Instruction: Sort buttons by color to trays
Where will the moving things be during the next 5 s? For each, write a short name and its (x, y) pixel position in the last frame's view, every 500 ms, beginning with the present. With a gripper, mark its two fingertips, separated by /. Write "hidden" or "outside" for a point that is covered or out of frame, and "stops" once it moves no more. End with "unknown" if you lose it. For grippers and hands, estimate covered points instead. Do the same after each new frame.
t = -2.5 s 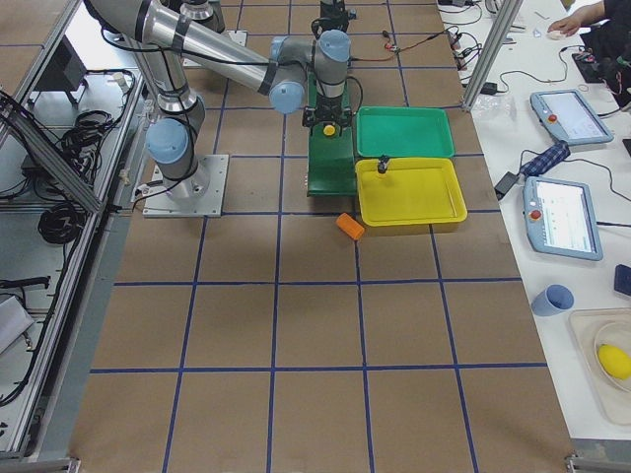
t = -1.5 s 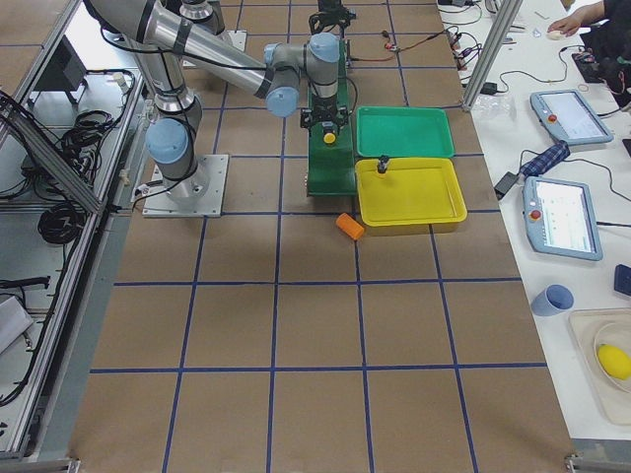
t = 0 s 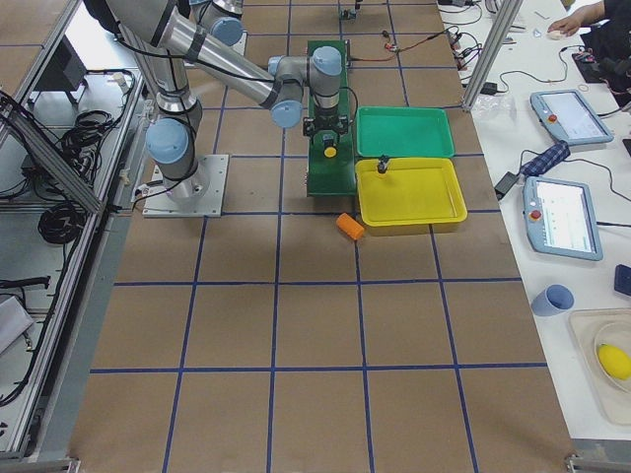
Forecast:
yellow push button: (329, 149) (330, 152) (347, 155) (365, 158) (381, 161) (381, 162) (381, 163) (384, 172) (389, 191) (391, 201) (391, 201)
green push button: (348, 14) (348, 14) (349, 15) (349, 17) (349, 19) (343, 31) (336, 42) (333, 69) (334, 119) (334, 146) (334, 150)
robot's left gripper: (353, 3)/(357, 12) (349, 11)/(356, 19) (348, 17)/(352, 22) (349, 16)/(352, 20) (350, 21)/(356, 25) (342, 25)/(350, 28) (334, 42)/(343, 45) (327, 49)/(336, 52) (323, 47)/(332, 50) (317, 43)/(336, 49) (326, 18)/(347, 23)
robot's right gripper: (313, 143)/(337, 142) (321, 145)/(334, 144) (344, 141)/(355, 139) (369, 153)/(380, 152) (374, 150)/(386, 149) (377, 150)/(389, 149) (373, 153)/(391, 151) (370, 150)/(393, 148) (351, 141)/(374, 140) (317, 142)/(340, 141) (316, 146)/(339, 144)

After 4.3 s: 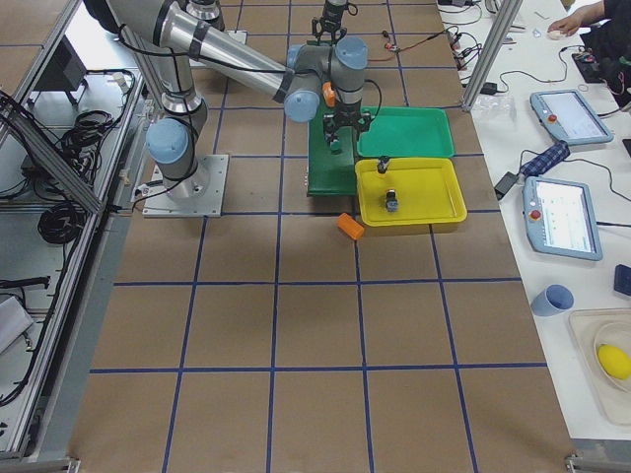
green push button: (334, 145) (334, 148) (334, 151) (333, 155) (339, 155) (370, 136) (384, 129) (382, 133) stops
orange cylinder with white print: (328, 95) hidden hidden hidden hidden (328, 116) (328, 118) (328, 122) (328, 125) (328, 129) (328, 133)
robot's left gripper: (319, 50)/(329, 53) (322, 32)/(343, 37) (328, 1)/(347, 7) outside outside outside outside outside stops
robot's right gripper: (332, 140)/(355, 139) (313, 144)/(335, 142) (319, 148)/(341, 146) (320, 150)/(339, 148) (328, 150)/(340, 149) (360, 137)/(372, 135) (377, 120)/(388, 117) (370, 120)/(392, 115) (356, 107)/(382, 103) (337, 105)/(365, 104) (331, 108)/(359, 108)

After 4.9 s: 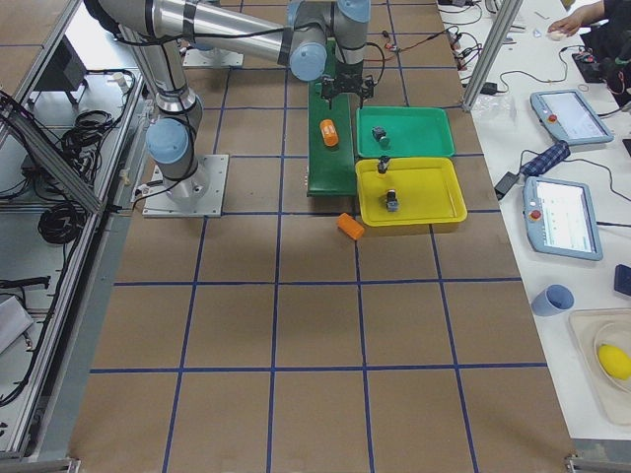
green push button: (321, 87) (322, 90) (322, 93) (322, 96) (322, 100) (322, 104) (322, 107) (323, 111) (323, 115) (323, 119) (323, 123)
orange cylinder with white print: (328, 133) (329, 137) (329, 140) (329, 144) (329, 148) (330, 153) (330, 157) (330, 162) (330, 166) (330, 171) (331, 176)
robot's right gripper: (331, 108)/(359, 107) (331, 111)/(358, 111) (324, 108)/(352, 109) (323, 108)/(350, 110) (323, 109)/(350, 111) (323, 109)/(350, 111) (319, 110)/(346, 113) (316, 119)/(343, 121) (317, 131)/(343, 131) stops

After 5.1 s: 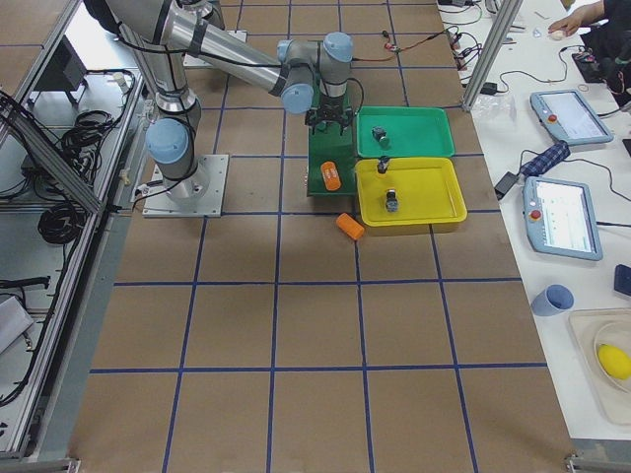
green push button: (323, 123) (323, 127) (323, 130) (323, 134) (324, 138) (324, 141) (324, 145) (340, 138) (363, 126) (376, 130) (388, 133)
orange cylinder with white print: (331, 176) (334, 189) (337, 202) (340, 211) stops
robot's right gripper: (314, 134)/(340, 135) (314, 134)/(339, 135) (314, 133)/(339, 136) (313, 133)/(338, 139) (313, 135)/(337, 141) (314, 137)/(335, 143) (316, 139)/(334, 144) (329, 136)/(340, 138) (361, 124)/(372, 124) (385, 126)/(395, 124) (379, 120)/(399, 118)

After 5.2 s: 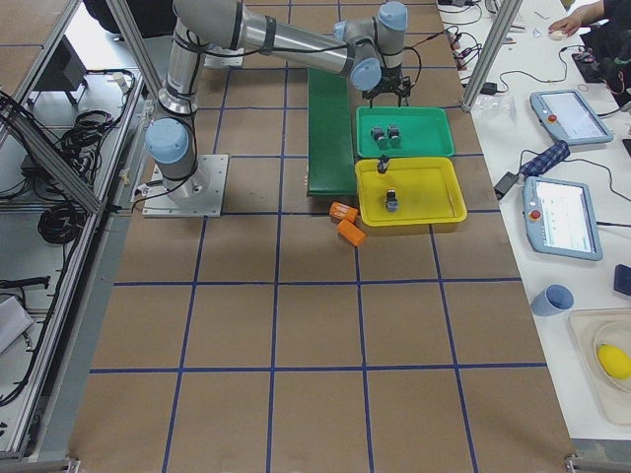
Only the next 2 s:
robot's right gripper: (372, 106)/(398, 105) (349, 73)/(377, 76) (334, 61)/(356, 73) (337, 51)/(346, 69) (346, 52)/(347, 69)

